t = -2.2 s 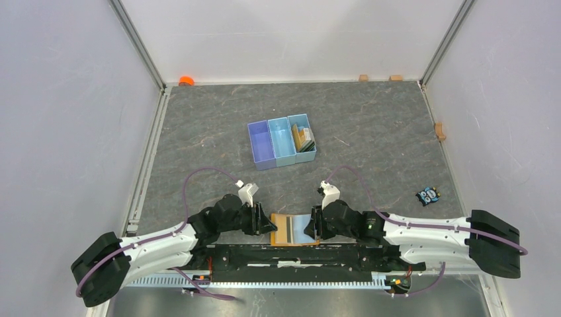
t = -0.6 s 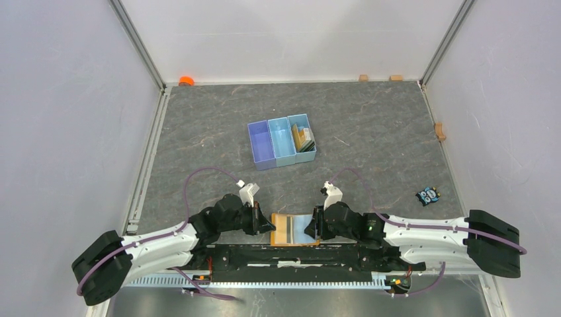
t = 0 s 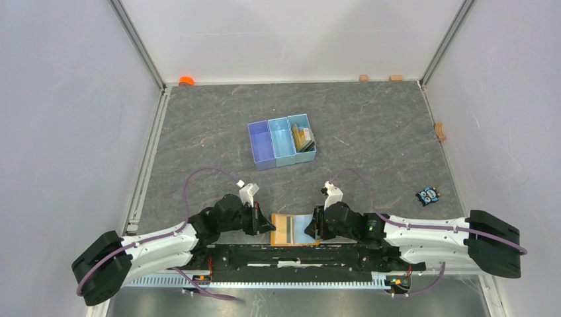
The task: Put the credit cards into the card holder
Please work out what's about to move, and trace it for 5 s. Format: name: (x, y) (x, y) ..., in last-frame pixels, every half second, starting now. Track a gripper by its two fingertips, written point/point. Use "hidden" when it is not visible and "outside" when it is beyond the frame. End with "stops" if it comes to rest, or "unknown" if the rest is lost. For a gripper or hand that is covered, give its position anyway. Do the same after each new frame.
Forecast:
robot's right gripper: (306, 230)/(312, 229) (306, 230)/(312, 229) (304, 230)/(310, 229) (295, 232)/(300, 231) (290, 234)/(295, 233) (296, 230)/(303, 228) (305, 232)/(312, 230) stops

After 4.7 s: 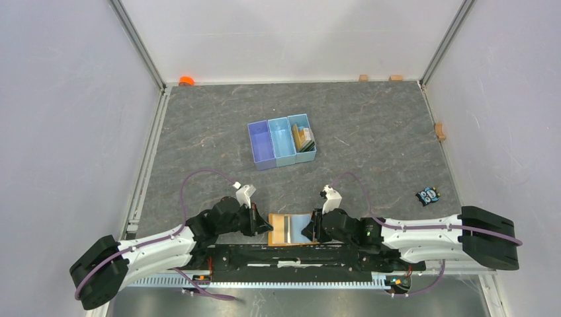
orange card holder: (293, 229) (293, 229) (293, 229) (293, 229) (293, 229) (293, 229) (293, 227) (287, 216) (285, 218) stops
robot's right gripper: (303, 231)/(307, 230) (304, 231)/(309, 230) (304, 231)/(309, 230) (306, 231)/(311, 231) (304, 231)/(308, 230) (300, 229)/(305, 228) (300, 224)/(319, 217) (308, 219)/(323, 207) (304, 220)/(316, 207) (303, 226)/(311, 218) (300, 227)/(308, 221)

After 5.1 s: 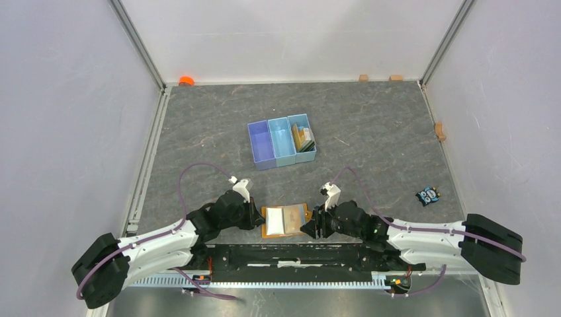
robot's left gripper: (265, 220)/(265, 220) (265, 220)/(265, 220) (265, 220)/(265, 220) (265, 220)/(265, 220) (266, 220)/(266, 220) (255, 219)/(266, 219) (244, 194)/(264, 195) (234, 179)/(256, 182) stops
robot's right gripper: (301, 228)/(308, 223) (299, 225)/(304, 222) (299, 227)/(304, 224) (294, 226)/(298, 223) (282, 226)/(286, 222) (276, 218)/(289, 206) (303, 159)/(326, 149) (305, 141)/(326, 133) (302, 137)/(321, 131) (305, 134)/(324, 128) (310, 131)/(322, 128)

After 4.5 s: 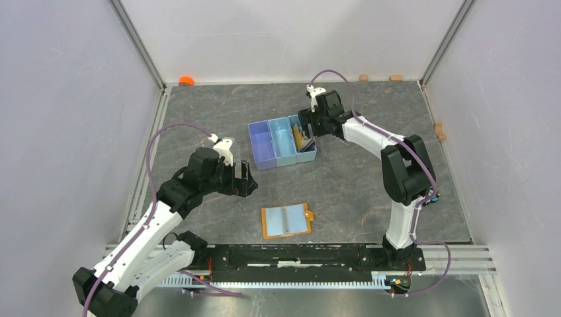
gold credit card: (297, 137) (301, 137) (305, 137) (307, 134) (298, 175) (291, 208) (290, 209) (288, 210) (292, 212) (294, 217) (291, 220)
robot's left gripper: (236, 181)/(256, 184) (237, 181)/(258, 186) (237, 182)/(258, 186) (241, 183)/(260, 188) (256, 184)/(270, 195) (278, 215)/(283, 228) (283, 229)/(283, 229) (286, 219)/(286, 219) (277, 217)/(285, 222) (256, 222)/(272, 223) (260, 220)/(273, 220)
robot's right gripper: (306, 133)/(324, 127) (310, 131)/(322, 128) (314, 128)/(315, 128) (313, 119)/(313, 119) (295, 169)/(295, 169) (292, 214)/(292, 214) (288, 217)/(292, 202) (292, 216)/(294, 209) (294, 208)/(294, 208) (299, 220)/(299, 220) (293, 218)/(293, 218)

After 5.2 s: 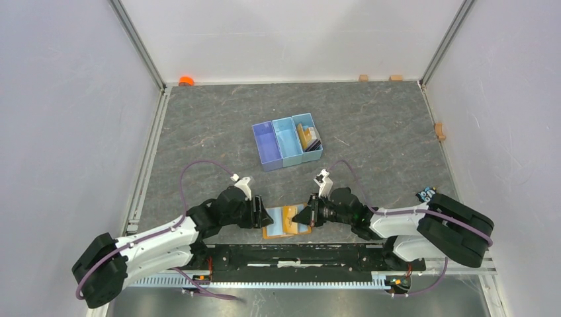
gold credit card: (290, 220) (290, 222) (289, 223) (288, 223) (288, 223) (281, 223) (277, 223) (276, 223) (275, 223) (282, 220) (284, 220)
robot's left gripper: (261, 220)/(272, 220) (263, 220)/(269, 221) (265, 220)/(267, 220) (265, 220)/(266, 220) (266, 220)/(266, 220) (267, 221)/(267, 221) (266, 221)/(266, 221) (266, 221)/(266, 221) (261, 223)/(265, 224) (256, 204)/(274, 206) (241, 178)/(260, 181)
robot's right gripper: (293, 218)/(293, 218) (292, 220)/(292, 220) (293, 221)/(293, 221) (290, 221)/(290, 221) (292, 224)/(292, 224) (286, 223)/(286, 223) (279, 222)/(283, 222) (278, 225)/(284, 224) (278, 222)/(287, 219) (297, 186)/(319, 176) (311, 137)/(332, 128)

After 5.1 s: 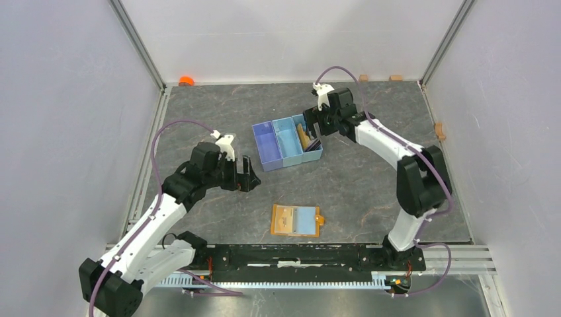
robot's right gripper: (308, 132)/(327, 124) (307, 134)/(325, 128) (316, 128)/(331, 123) (317, 130)/(328, 126) (312, 134)/(323, 130) (317, 133)/(324, 131) (319, 132)/(327, 128) (321, 129)/(326, 127) (324, 123)/(325, 123) stops

